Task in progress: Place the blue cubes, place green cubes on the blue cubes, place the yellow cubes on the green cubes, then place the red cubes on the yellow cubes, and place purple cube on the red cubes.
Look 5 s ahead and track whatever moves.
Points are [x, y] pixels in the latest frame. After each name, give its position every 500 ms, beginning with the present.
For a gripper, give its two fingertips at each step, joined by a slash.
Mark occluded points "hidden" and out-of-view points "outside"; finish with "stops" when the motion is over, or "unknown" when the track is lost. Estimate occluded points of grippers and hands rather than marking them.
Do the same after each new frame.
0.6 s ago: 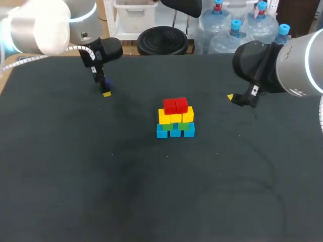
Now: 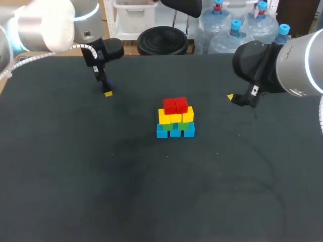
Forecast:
purple cube: [107, 85] [108, 85] [109, 85] [116, 77] [127, 74] [139, 71] [151, 67] [147, 66] [145, 69] [160, 71] [168, 74]
robot's left gripper: [103, 77]/[108, 94] [104, 82]/[107, 90] [107, 83]/[108, 88] [115, 71]/[116, 77] [128, 66]/[128, 72] [142, 66]/[142, 73] [150, 59]/[151, 67] [146, 58]/[147, 66] [144, 60]/[145, 69] [160, 62]/[160, 70] [169, 66]/[169, 73]

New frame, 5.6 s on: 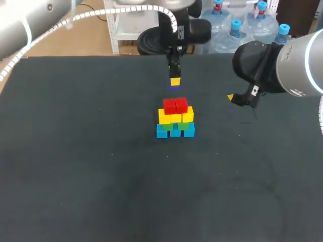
purple cube: [175, 82] [175, 88] [176, 92] [176, 96] [176, 99] stops
robot's left gripper: [175, 76]/[175, 82] [173, 81]/[175, 87] [175, 85]/[177, 92] [176, 90]/[177, 97] [176, 93]/[177, 99] [176, 93]/[177, 100] [175, 92]/[176, 99] [175, 93]/[177, 99] stops

